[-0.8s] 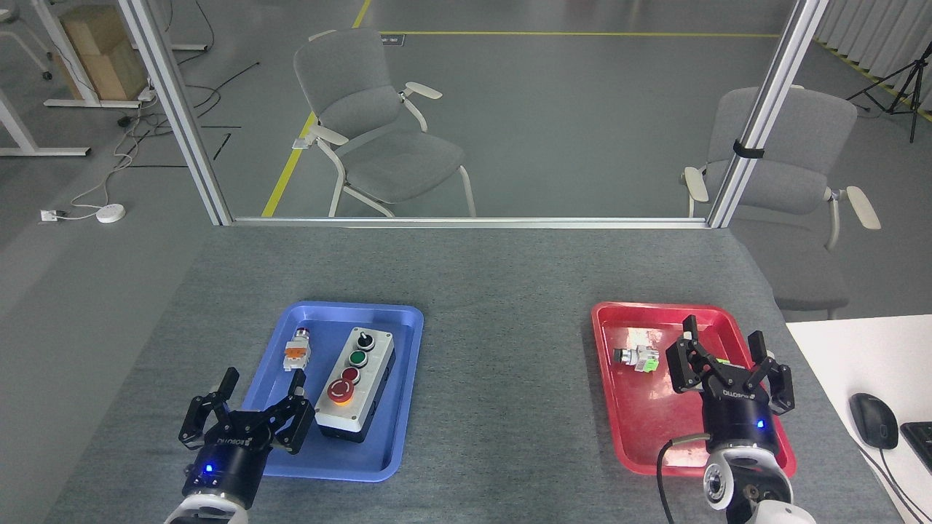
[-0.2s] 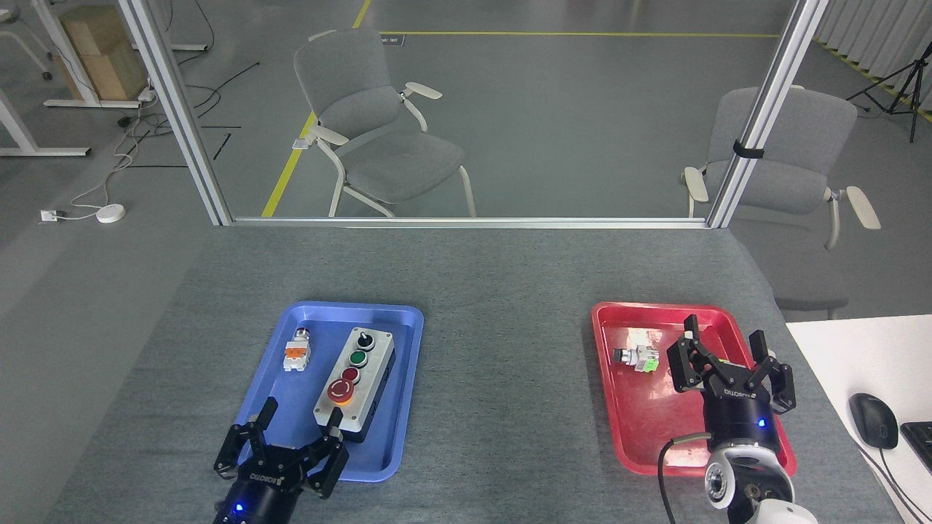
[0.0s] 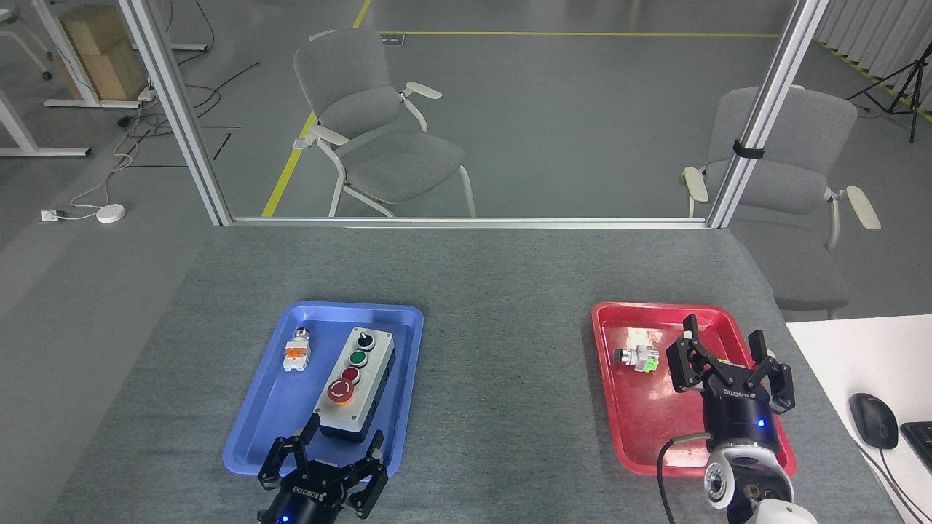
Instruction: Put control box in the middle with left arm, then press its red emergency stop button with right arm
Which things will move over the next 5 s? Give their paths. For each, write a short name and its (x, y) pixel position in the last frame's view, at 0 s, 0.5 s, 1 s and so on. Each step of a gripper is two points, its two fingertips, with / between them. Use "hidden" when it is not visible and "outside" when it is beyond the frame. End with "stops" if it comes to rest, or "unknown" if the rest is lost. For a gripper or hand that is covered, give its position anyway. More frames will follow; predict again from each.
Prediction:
grey control box with buttons: (354, 383) (354, 383) (354, 383) (354, 383) (362, 377) (366, 361) (385, 346) (464, 345) (512, 382) (522, 403) (521, 408)
robot's left gripper: (315, 414)/(373, 428) (318, 406)/(373, 416) (309, 398)/(364, 407) (319, 393)/(372, 401) (334, 386)/(386, 393) (352, 384)/(371, 386) (354, 333)/(354, 333) (466, 356)/(466, 356) (512, 391)/(512, 391) (501, 404)/(538, 424) (487, 413)/(537, 440)

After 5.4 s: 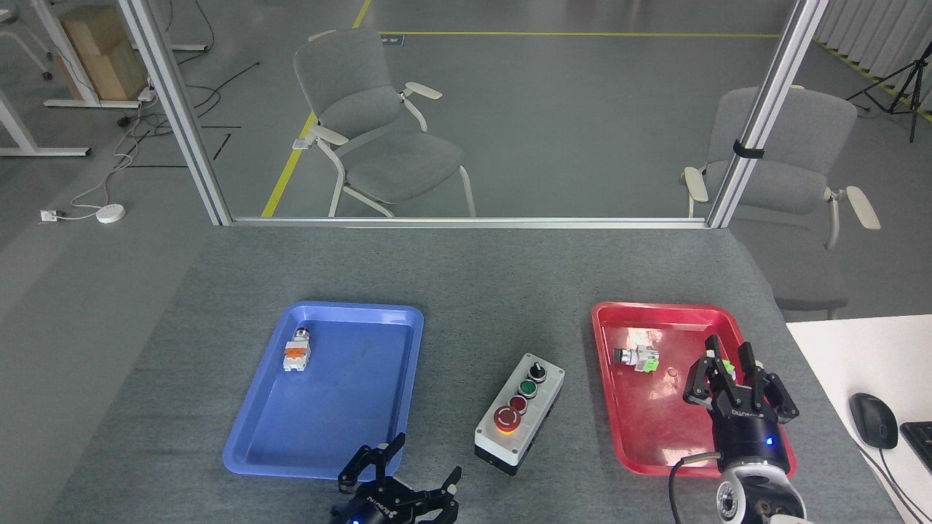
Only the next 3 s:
robot's left gripper: (405, 435)/(456, 463) (263, 366)/(320, 374) (234, 345)/(288, 341) (229, 345)/(283, 341) (225, 350)/(279, 346) (228, 369)/(281, 363) (233, 374)/(285, 366)
robot's right gripper: (726, 337)/(724, 336) (625, 307)/(625, 307) (490, 372)/(490, 372) (477, 392)/(477, 392) (483, 405)/(483, 405) (572, 323)/(521, 329) (715, 351)/(661, 341)

